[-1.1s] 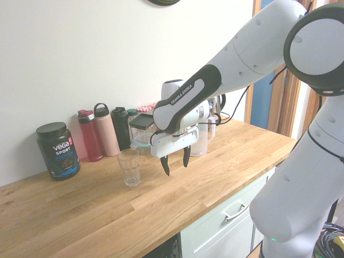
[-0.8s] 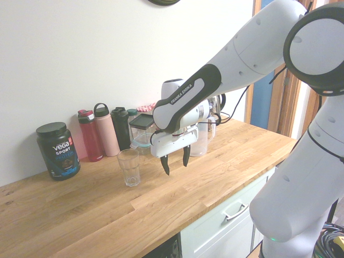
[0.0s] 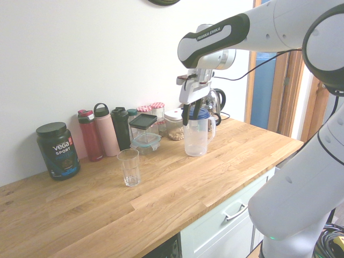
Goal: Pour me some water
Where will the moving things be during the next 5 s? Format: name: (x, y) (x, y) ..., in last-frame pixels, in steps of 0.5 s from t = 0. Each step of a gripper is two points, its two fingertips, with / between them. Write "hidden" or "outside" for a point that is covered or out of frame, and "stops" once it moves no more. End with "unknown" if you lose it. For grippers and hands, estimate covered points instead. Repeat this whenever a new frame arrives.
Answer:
clear plastic pitcher with blue lid: (197, 131) (197, 131) (197, 131) (197, 131) (197, 131) (196, 130) (199, 126) (185, 115) (166, 126) (161, 138) (157, 147)
white robot gripper with black fingers: (185, 126)/(195, 120) (202, 120)/(211, 115) (204, 127)/(214, 120) (204, 133)/(215, 126) (206, 132)/(212, 128) (208, 129)/(210, 128) (209, 124)/(211, 123) (198, 109)/(200, 108) (180, 116)/(181, 115) (172, 126)/(174, 125) (166, 134)/(167, 132)

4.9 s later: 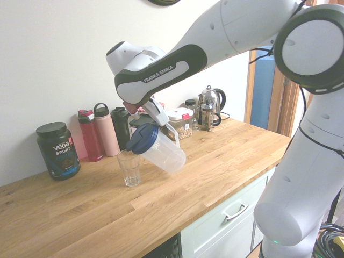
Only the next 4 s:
clear plastic pitcher with blue lid: (156, 147) (159, 144) (159, 140) (163, 126) (184, 116) (195, 128) (199, 131) stops
white robot gripper with black fingers: (166, 135)/(167, 133) (167, 131)/(169, 129) (167, 127)/(168, 125) (173, 116)/(175, 115) (196, 110)/(198, 109) (206, 123)/(208, 122) (210, 128)/(212, 127) (209, 130)/(212, 128) (211, 130)/(219, 125)

